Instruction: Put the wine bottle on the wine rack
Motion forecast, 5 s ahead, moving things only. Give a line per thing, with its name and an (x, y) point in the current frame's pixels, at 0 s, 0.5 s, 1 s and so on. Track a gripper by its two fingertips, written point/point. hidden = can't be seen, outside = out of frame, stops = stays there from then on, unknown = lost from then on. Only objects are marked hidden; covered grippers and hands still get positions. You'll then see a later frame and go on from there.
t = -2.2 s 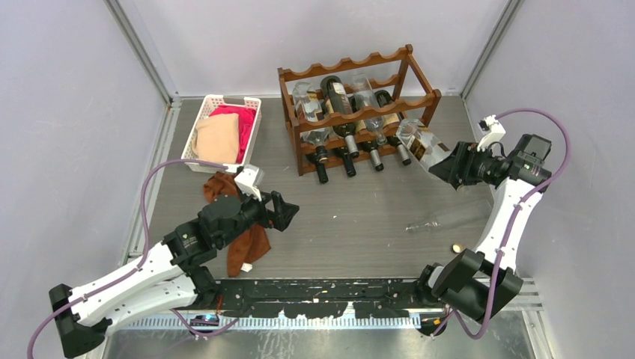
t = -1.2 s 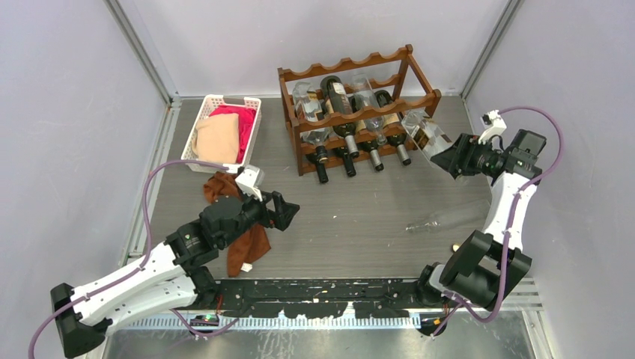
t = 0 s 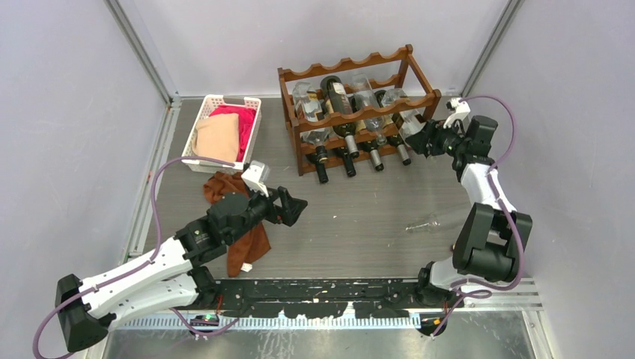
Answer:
clear labelled bottle: (406, 117) (403, 107) (400, 99) (398, 93) (398, 90) (399, 90) (398, 89) (396, 86) stops
robot's left gripper: (282, 192)/(306, 200) (285, 192)/(308, 201) (286, 193)/(310, 201) (288, 194)/(312, 202) (291, 192)/(314, 201) (296, 191)/(318, 201) (298, 192)/(321, 202) stops
robot's right gripper: (407, 139)/(424, 136) (404, 129)/(421, 127) (399, 123)/(416, 120) (397, 117)/(414, 114) (396, 113)/(413, 111) (396, 114)/(413, 111) (395, 114)/(414, 111) (389, 113)/(407, 109) stops

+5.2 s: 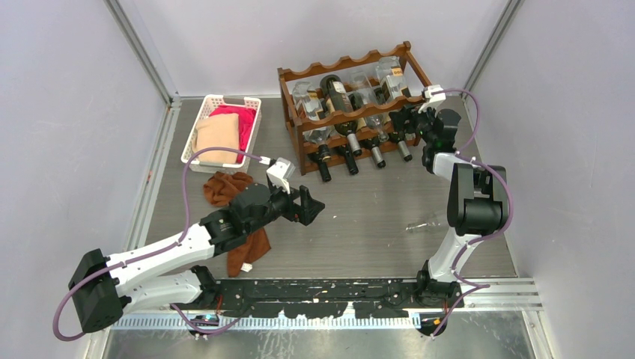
robot's left gripper: (302, 193)/(324, 204) (302, 193)/(324, 204) (302, 193)/(324, 204) (302, 192)/(324, 203) (301, 191)/(323, 202) (298, 189)/(319, 202) (296, 202)/(315, 218) (292, 213)/(308, 229) (295, 213)/(311, 228) (297, 213)/(314, 228) (300, 212)/(317, 226)
robot's right gripper: (390, 112)/(409, 108) (391, 112)/(409, 108) (392, 111)/(412, 108) (395, 109)/(416, 106) (397, 110)/(420, 106) (397, 125)/(421, 117) (404, 169)/(430, 158) (446, 189)/(477, 196) (466, 195)/(492, 215) (458, 199)/(476, 221) (449, 204)/(461, 219)

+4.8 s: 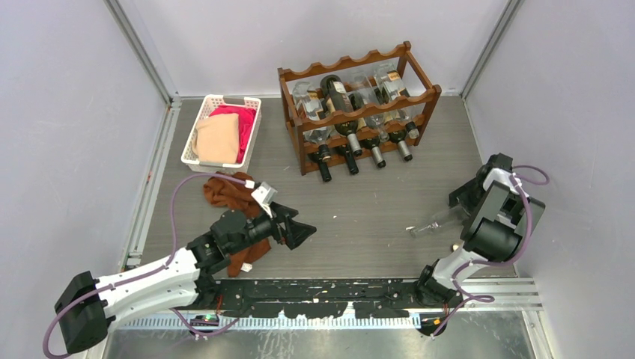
clear unlabelled bottle: (453, 217) (439, 202) (408, 200) (392, 200) (391, 200) (389, 200) (375, 206) (356, 208) (339, 194) (329, 164) (326, 137)
robot's left gripper: (298, 212)/(315, 227) (309, 214)/(324, 226) (332, 224)/(345, 235) (360, 219)/(374, 231) (368, 210)/(395, 214) (376, 207)/(401, 210) (384, 206)/(399, 209) (355, 219)/(367, 225) (341, 201)/(348, 206) (338, 174)/(343, 183) (339, 145)/(343, 157)
robot's right gripper: (452, 207)/(465, 224) (439, 184)/(450, 198) (396, 182)/(407, 186) (379, 192)/(388, 190) (377, 193)/(386, 190) (376, 194)/(385, 190) (376, 194)/(386, 189) (375, 203)/(386, 190) (379, 221)/(382, 200) (369, 204)/(374, 182) (343, 188)/(344, 169)

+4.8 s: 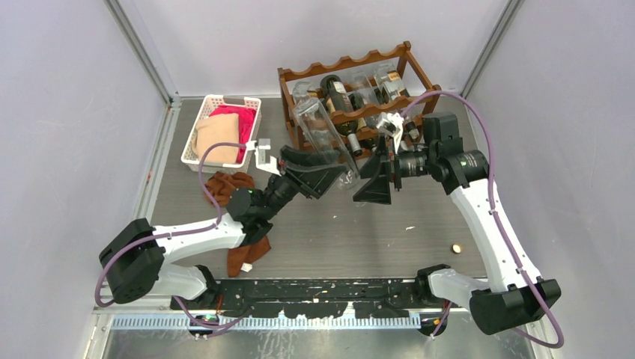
clear unlabelled bottle: (325, 139) (326, 134) (324, 132) (318, 140) (321, 146) (326, 143) (354, 110) (383, 75) (398, 66) stops
robot's left gripper: (338, 152)/(343, 163) (340, 143)/(342, 155) (339, 142)/(340, 154) (318, 135)/(321, 150) (306, 134)/(310, 144) (297, 152)/(305, 160) (288, 177)/(305, 186) (276, 188)/(295, 197) (270, 191)/(290, 199) stops
robot's right gripper: (353, 196)/(355, 176) (337, 181)/(335, 165) (335, 176)/(332, 166) (333, 176)/(331, 167) (333, 182)/(333, 173) (342, 170)/(343, 162) (364, 126)/(372, 120) (383, 90)/(398, 86) (396, 83)/(412, 80) stops

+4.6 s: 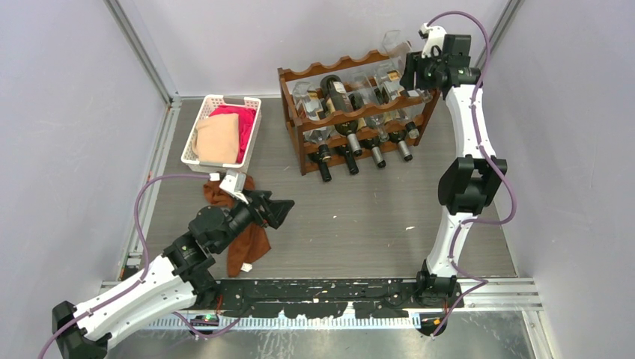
robot's left gripper: (271, 192)/(292, 199) (271, 191)/(292, 199) (271, 191)/(292, 199) (271, 191)/(292, 199) (270, 190)/(291, 197) (266, 183)/(289, 193) (265, 160)/(293, 173) (241, 136)/(263, 136) (232, 148)/(255, 148) (212, 174)/(237, 161) (216, 168)/(240, 169)
robot's right gripper: (400, 82)/(417, 79) (397, 84)/(414, 80) (397, 83)/(414, 79) (394, 81)/(419, 74) (396, 73)/(424, 65) (400, 73)/(429, 64) (411, 92)/(443, 81) (416, 143)/(448, 139) (411, 149)/(443, 146) (407, 146)/(436, 147) (413, 133)/(443, 138)

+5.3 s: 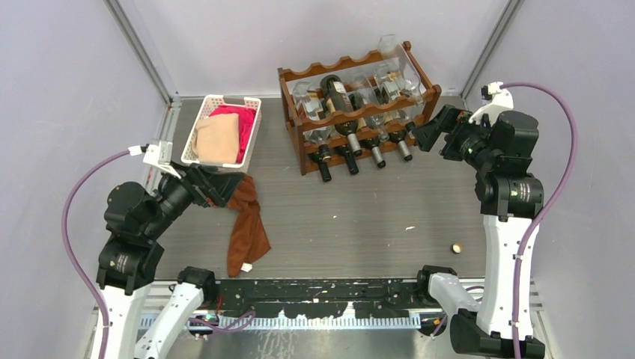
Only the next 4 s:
robot's left gripper: (219, 167)/(243, 171) (226, 168)/(249, 171) (226, 172)/(247, 175) (229, 179)/(252, 181) (227, 174)/(250, 176) (225, 156)/(249, 160) stops
robot's right gripper: (415, 129)/(446, 135) (418, 126)/(449, 132) (418, 126)/(447, 132) (418, 130)/(447, 139) (421, 120)/(451, 130) (429, 100)/(461, 110) (427, 103)/(459, 111) (428, 103)/(461, 111) (430, 99)/(463, 107)

